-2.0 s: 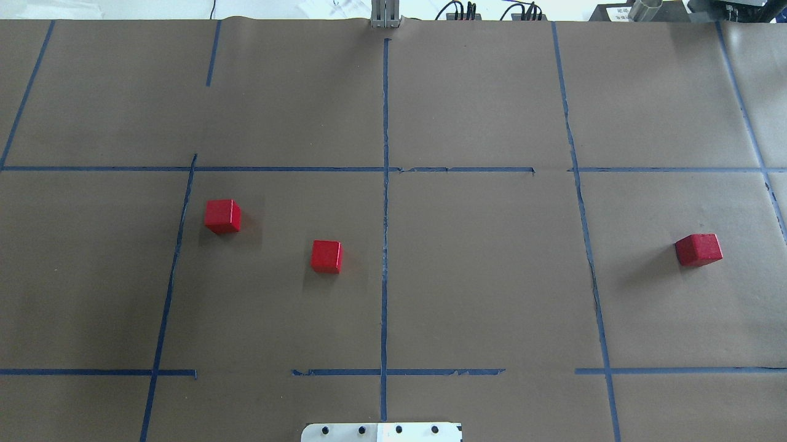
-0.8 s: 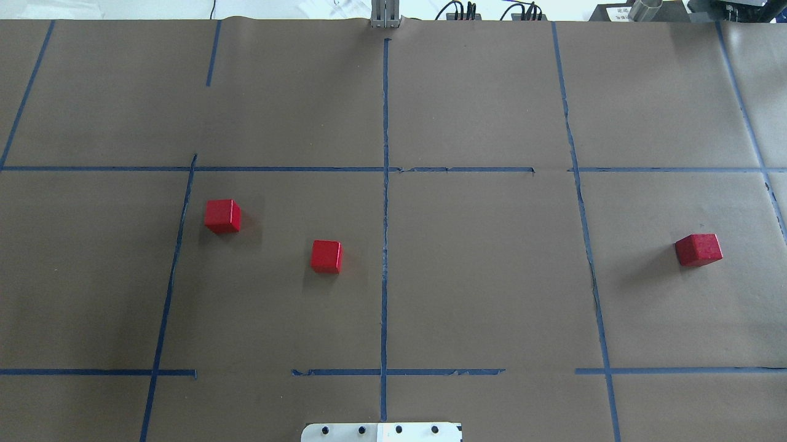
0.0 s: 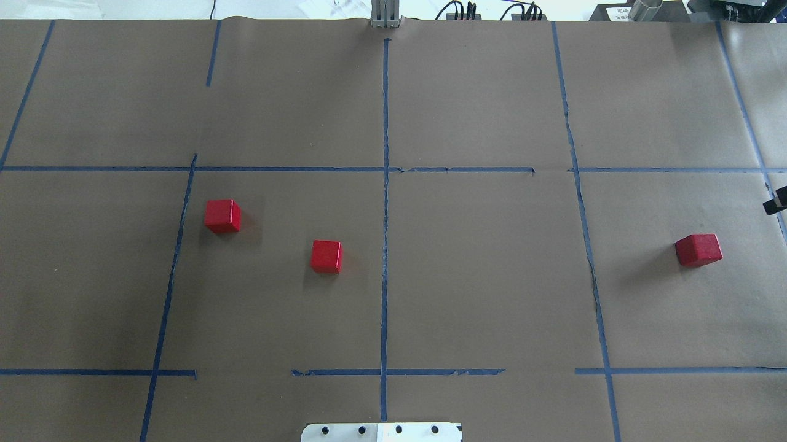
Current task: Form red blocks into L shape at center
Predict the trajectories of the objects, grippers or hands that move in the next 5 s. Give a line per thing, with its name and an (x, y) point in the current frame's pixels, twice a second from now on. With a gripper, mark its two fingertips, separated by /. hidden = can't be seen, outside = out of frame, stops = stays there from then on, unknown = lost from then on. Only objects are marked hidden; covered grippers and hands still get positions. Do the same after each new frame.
red block: (698, 250) (698, 250) (698, 250) (698, 250) (675, 245) (651, 240) (604, 240) (504, 253) (403, 266) (389, 272) (382, 275)
robot's right gripper: (771, 210)/outside (713, 228)/(755, 226) (689, 242)/(732, 239) (686, 250)/(728, 246) (687, 253)/(715, 250) (663, 241)/(687, 238) (550, 244)/(574, 244) (442, 258)/(469, 260) (388, 265)/(416, 267) (376, 273)/(403, 275) (372, 277)/(398, 278)

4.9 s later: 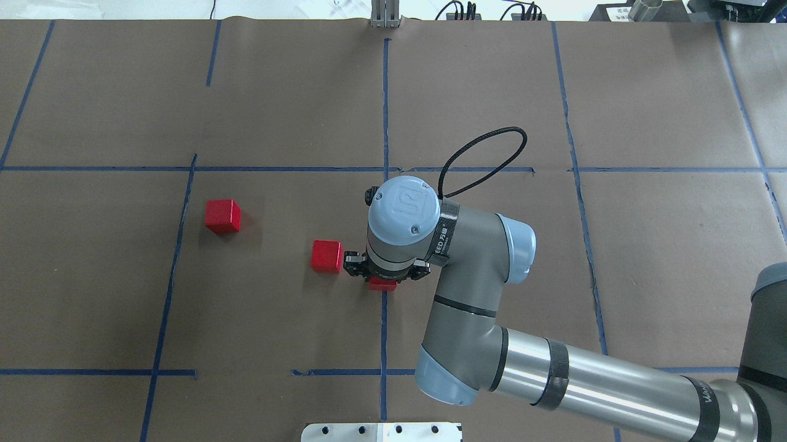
red block: (326, 257) (326, 257) (326, 257) (326, 257) (326, 257) (326, 257) (326, 257) (326, 257) (326, 257) (334, 240) (348, 225)
robot's left gripper: outside outside outside outside (5, 165)/(48, 169) (172, 201)/(217, 203) (272, 242)/(319, 241) (300, 252)/(346, 248) (307, 260)/(351, 257) (315, 248)/(342, 247) (338, 224)/(365, 223)
robot's right gripper: (372, 276)/(399, 277) (372, 277)/(399, 279) (362, 274)/(407, 276) (368, 254)/(418, 258) (433, 209)/(484, 218) (526, 183)/(576, 192) (570, 183)/(618, 189) (578, 186)/(626, 191) stops

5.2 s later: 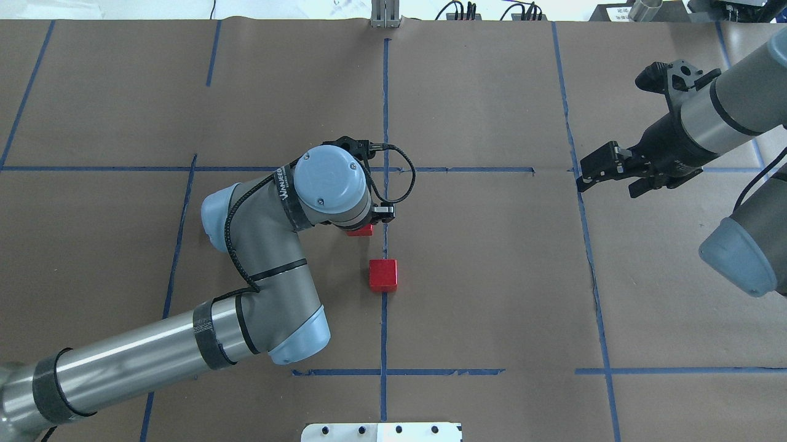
red block: (359, 221) (371, 236) (379, 245) (381, 248) stops
robot's left gripper: (348, 222)/(375, 221) (361, 236)/(388, 235) (368, 247)/(395, 245) (371, 252)/(398, 251) (372, 255)/(398, 253) (373, 255)/(400, 253) (371, 256)/(402, 254) (366, 253)/(413, 251) (326, 211)/(374, 206) (233, 176)/(281, 171) (200, 196)/(246, 188)

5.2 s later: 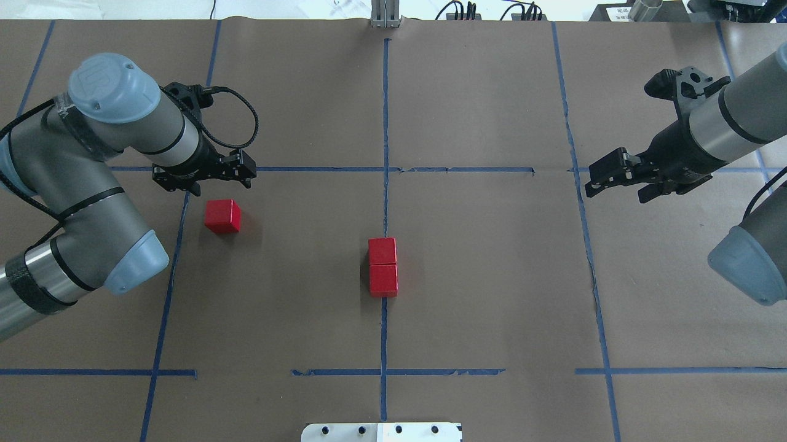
red block: (223, 216) (223, 216) (223, 216) (223, 216) (225, 216) (242, 209) (280, 218) (313, 242) (333, 249) (344, 247) (350, 248)
robot's left gripper: (198, 202)/(244, 194) (200, 204)/(244, 197) (206, 204)/(247, 197) (208, 208)/(248, 202) (211, 220)/(246, 214) (234, 213)/(261, 206) (273, 229)/(294, 209) (319, 263)/(325, 235) (339, 264)/(338, 236) (347, 262)/(345, 234) (354, 262)/(351, 235)

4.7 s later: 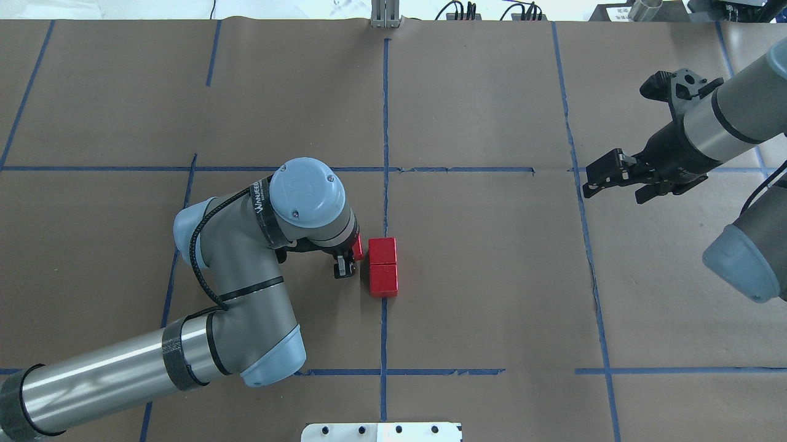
robot's left gripper: (351, 261)/(348, 234) (355, 263)/(352, 236) (357, 265)/(354, 238) (359, 269)/(356, 242) (360, 275)/(356, 242) (360, 281)/(355, 236) (335, 267)/(342, 220) (244, 240)/(275, 198) (117, 216)/(167, 195) outside/(31, 189) outside
robot's right gripper: (586, 193)/(635, 198) (586, 194)/(634, 199) (585, 193)/(634, 198) (586, 193)/(634, 198) (586, 194)/(634, 199) (586, 194)/(634, 199) (592, 188)/(641, 194) (647, 164)/(697, 172) (722, 151)/(772, 160) outside outside

